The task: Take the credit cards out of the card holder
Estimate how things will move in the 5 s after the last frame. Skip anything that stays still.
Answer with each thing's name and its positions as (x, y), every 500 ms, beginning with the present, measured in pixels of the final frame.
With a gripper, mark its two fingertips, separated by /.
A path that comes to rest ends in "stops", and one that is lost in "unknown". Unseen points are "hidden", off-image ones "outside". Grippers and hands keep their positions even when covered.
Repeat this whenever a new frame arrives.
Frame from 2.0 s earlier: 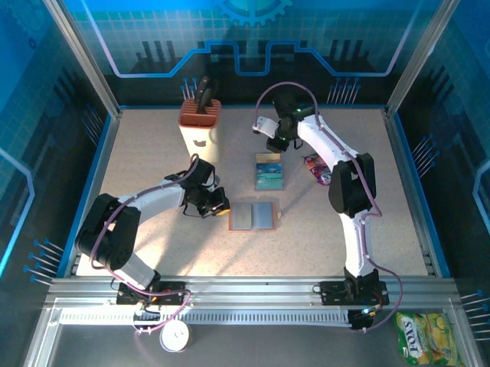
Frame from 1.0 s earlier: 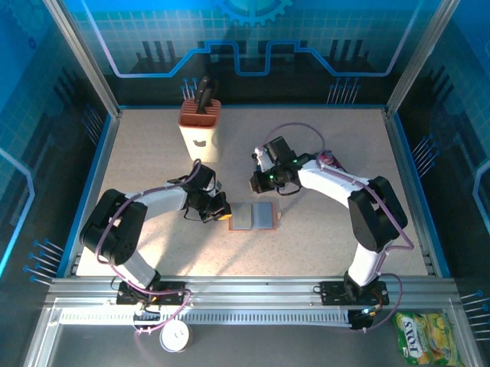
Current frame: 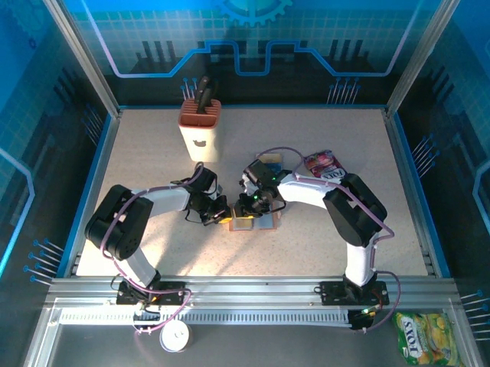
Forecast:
robot's left gripper: (230, 219)/(230, 219) (230, 219)/(230, 219) (230, 219)/(230, 219) (228, 219)/(229, 219) (237, 216)/(239, 215) (240, 216)/(244, 214) (240, 217)/(244, 215) (242, 215)/(245, 214) (243, 215)/(245, 214) (252, 210)/(255, 209) (262, 212)/(265, 210)
robot's right gripper: (237, 217)/(243, 217) (241, 218)/(247, 218) (246, 218)/(252, 218) (249, 218)/(254, 219) (249, 218)/(254, 219) (250, 217)/(254, 219) (250, 217)/(254, 218) (250, 217)/(254, 219) (253, 209)/(257, 210) (263, 203)/(267, 205) (269, 202)/(273, 204)

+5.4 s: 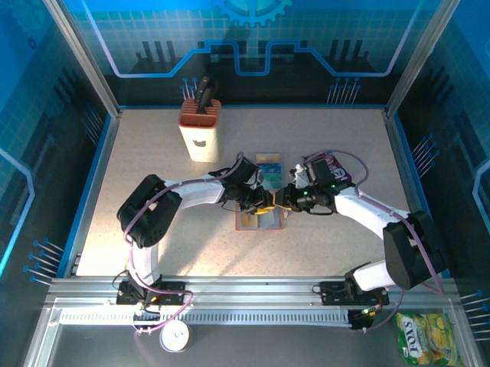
robot's left gripper: (268, 210)/(274, 208) (266, 211)/(274, 207) (262, 202)/(271, 198) (244, 208)/(250, 205) (241, 212)/(245, 209) (243, 211)/(244, 210) (241, 214)/(242, 214) stops
robot's right gripper: (274, 202)/(279, 204) (275, 201)/(279, 203) (274, 198)/(279, 200) (259, 207)/(264, 209) (260, 217)/(264, 219) (259, 216)/(264, 218) (254, 213)/(259, 215) stops

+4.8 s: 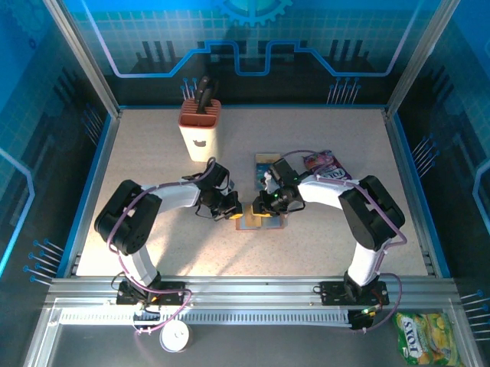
gold credit card: (253, 215) (253, 215) (253, 215) (253, 215) (253, 215) (253, 215) (254, 215) (259, 214) (263, 214) stops
robot's right gripper: (254, 213)/(259, 214) (254, 212)/(259, 213) (256, 213)/(261, 214) (257, 215)/(263, 216) (256, 215)/(261, 216) (257, 216)/(259, 217) (258, 215)/(259, 215) (265, 213)/(266, 213) stops

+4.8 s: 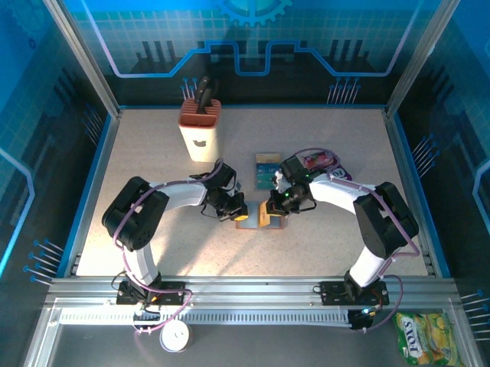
gold credit card: (264, 213) (265, 211) (270, 190) (272, 172) (273, 156) (271, 153) (269, 158) stops
robot's left gripper: (246, 217)/(247, 217) (248, 218)/(248, 218) (243, 217)/(244, 217) (239, 220)/(239, 220) (233, 221)/(233, 221) (229, 218)/(229, 218) (226, 216)/(227, 216) (200, 205)/(215, 201) (170, 196)/(196, 190) (144, 188)/(171, 180) (143, 183)/(170, 177)
robot's right gripper: (268, 213)/(269, 214) (268, 211)/(269, 211) (274, 191)/(275, 191) (278, 172)/(278, 172) (278, 154)/(278, 154) (274, 152)/(274, 152) (275, 154)/(276, 150) (284, 166)/(291, 153) (296, 186)/(314, 167) (306, 186)/(330, 177) (309, 176)/(335, 169)

